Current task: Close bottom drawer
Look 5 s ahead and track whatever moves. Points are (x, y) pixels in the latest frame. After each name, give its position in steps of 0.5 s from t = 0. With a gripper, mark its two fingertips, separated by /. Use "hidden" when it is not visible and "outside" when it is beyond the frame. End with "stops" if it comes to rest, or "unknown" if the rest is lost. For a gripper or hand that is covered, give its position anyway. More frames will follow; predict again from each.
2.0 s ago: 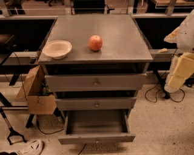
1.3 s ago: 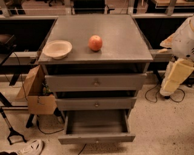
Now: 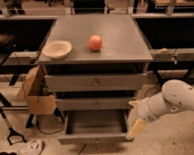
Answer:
grey wooden drawer with knob: (97, 127) (97, 127) (97, 127) (97, 127) (97, 127) (97, 127) (97, 127) (97, 126) (97, 124) (97, 123) (96, 121)
robot gripper with yellow fingers: (129, 103)/(128, 138) (126, 107)/(125, 141) (122, 118)/(120, 144) (117, 133)/(114, 148) (114, 145)/(113, 149) (112, 146)/(111, 149) (108, 143)/(108, 146) (105, 141)/(104, 143) (103, 139)/(102, 141) (103, 136)/(100, 141) (105, 131)/(97, 144)

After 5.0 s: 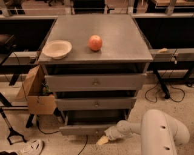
grey wooden drawer with knob: (96, 121) (96, 120) (96, 120) (96, 119) (96, 119) (96, 119) (96, 118) (96, 117) (96, 116) stops
robot gripper with yellow fingers: (105, 131)/(97, 144) (105, 130)/(98, 143) (105, 130)/(99, 140) (104, 130)/(101, 136) (104, 130)/(103, 131) (104, 129)/(103, 131) (105, 128)/(104, 130) (106, 126)/(103, 130) (108, 123)/(100, 135) (108, 123)/(101, 133) (107, 124)/(105, 128)

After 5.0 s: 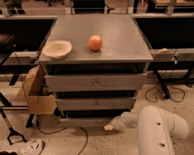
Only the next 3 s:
robot gripper with yellow fingers: (107, 124)/(105, 128) (107, 122)/(105, 124) (106, 122)/(105, 123) (106, 121)/(105, 123) (107, 119)/(103, 126) (109, 117)/(100, 129) (109, 118)/(100, 130)

